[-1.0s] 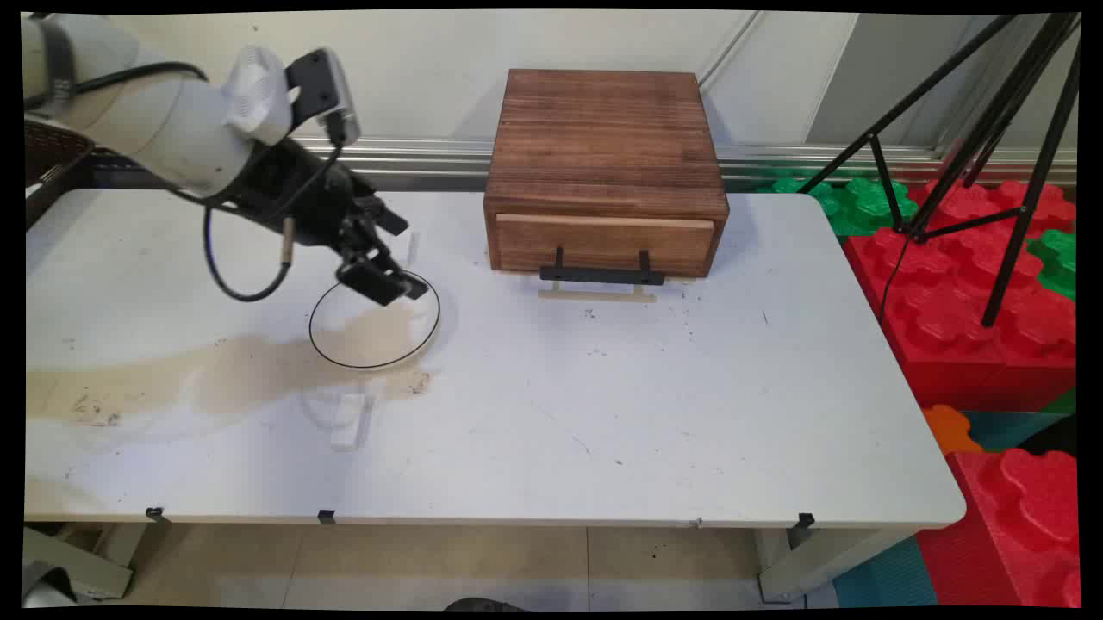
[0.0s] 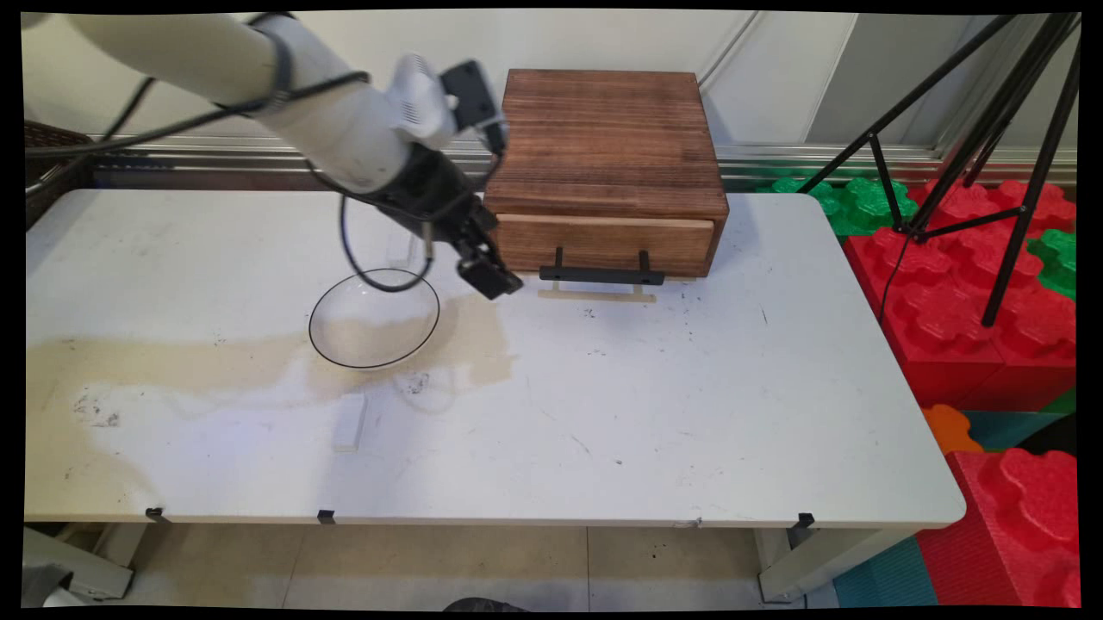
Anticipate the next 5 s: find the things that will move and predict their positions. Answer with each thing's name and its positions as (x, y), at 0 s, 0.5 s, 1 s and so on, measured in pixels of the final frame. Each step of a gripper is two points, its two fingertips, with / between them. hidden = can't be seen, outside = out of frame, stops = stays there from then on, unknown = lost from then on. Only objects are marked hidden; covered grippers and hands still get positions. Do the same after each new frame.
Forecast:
wooden drawer with black handle: (603, 186) (603, 186) (603, 186) (603, 186) (603, 186) (603, 194) (603, 206) (604, 218) (604, 232) (605, 247) (606, 264)
black robot gripper: (515, 288)/(495, 226) (554, 297)/(535, 237) (590, 306)/(573, 247) (611, 313)/(593, 254) (619, 324)/(603, 266) (619, 340)/(604, 281) (618, 358)/(604, 297) (613, 379)/(600, 315) (607, 403)/(595, 335) (602, 428)/(592, 357) (600, 459)/(589, 382)

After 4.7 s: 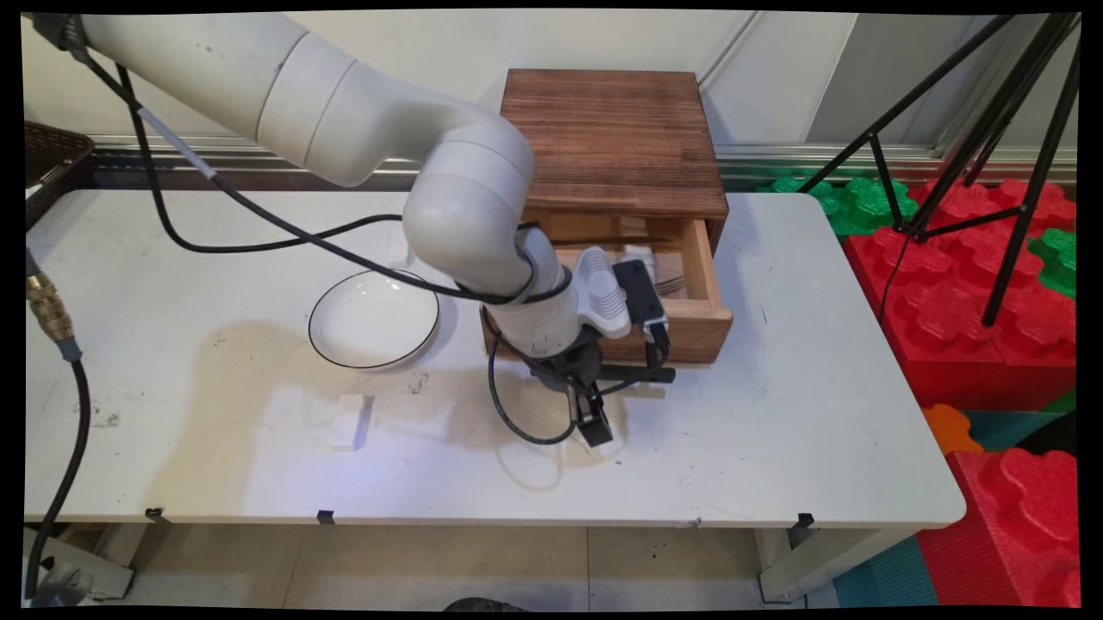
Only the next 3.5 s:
wooden drawer with black handle: (605, 253) (607, 274) (607, 294) (608, 309) (608, 318) stops
silver table knife: (600, 241) (600, 259) (600, 277) (600, 290) (600, 299) stops
silver fork: (614, 289) (615, 312) (615, 334) (615, 350) (617, 360) stops
white cutlery rest: (638, 260) (639, 281) (641, 301) (643, 314) (643, 323) stops
black robot gripper: (601, 441)/(591, 367) (598, 475)/(588, 396) (595, 508)/(584, 424) (591, 534)/(581, 445) (588, 549)/(578, 458) (584, 560)/(575, 466) stops

